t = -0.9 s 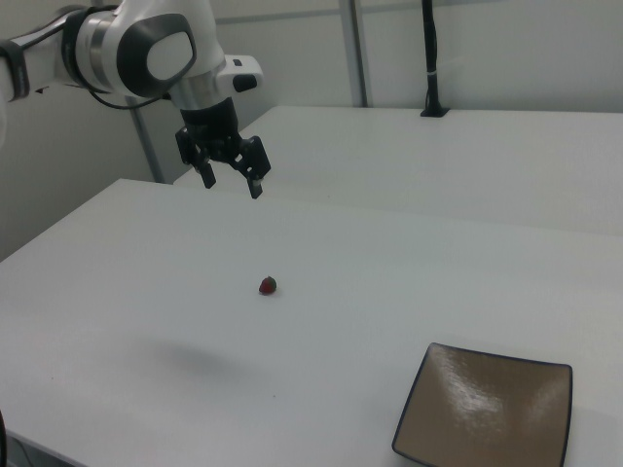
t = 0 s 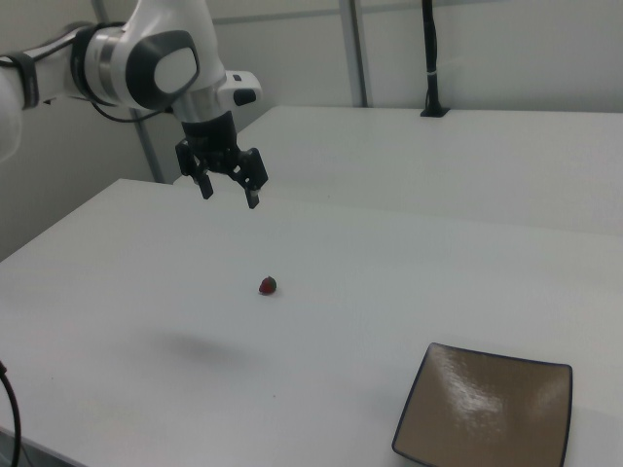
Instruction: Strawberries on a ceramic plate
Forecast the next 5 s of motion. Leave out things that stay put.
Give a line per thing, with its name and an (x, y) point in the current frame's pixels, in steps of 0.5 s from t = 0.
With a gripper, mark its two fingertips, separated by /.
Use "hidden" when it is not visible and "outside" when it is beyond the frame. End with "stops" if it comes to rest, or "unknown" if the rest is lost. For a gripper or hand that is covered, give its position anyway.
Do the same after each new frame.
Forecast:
red strawberry: (268, 286) (268, 286) (268, 286) (268, 286) (268, 286) (268, 286) (268, 286) (268, 283) (269, 279) (268, 270) (261, 236)
gripper: (254, 206)/(212, 197) (267, 202)/(226, 195) (277, 205)/(238, 199) (276, 230)/(238, 224) (286, 243)/(249, 241) (287, 260)/(250, 259) (288, 272)/(250, 271) (287, 285)/(251, 285) (278, 289)/(263, 289) (279, 274)/(264, 274) (271, 240)/(256, 239)

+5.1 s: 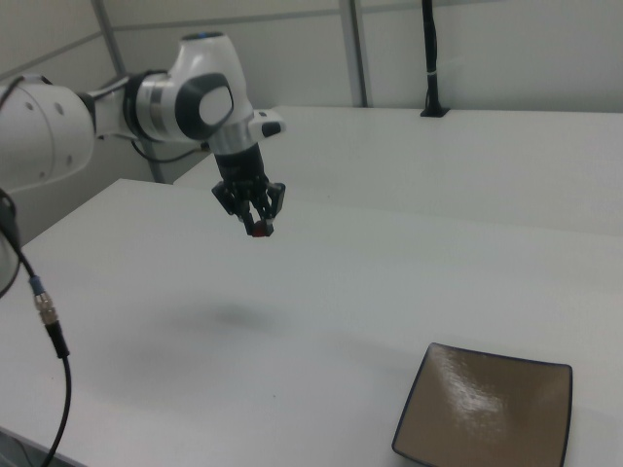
red strawberry: (260, 229) (287, 236) (315, 243) (351, 264) (399, 302) (441, 346) (474, 395) (471, 418) (468, 429) stops
gripper: (270, 234)/(254, 233) (268, 220)/(250, 217) (314, 231)/(293, 228) (374, 275)/(351, 273) (420, 306)/(396, 304) (460, 353)/(436, 352) (491, 402)/(467, 403) (511, 402)/(454, 404) (489, 317)/(428, 319) (373, 238)/(320, 235) (280, 201)/(233, 197)

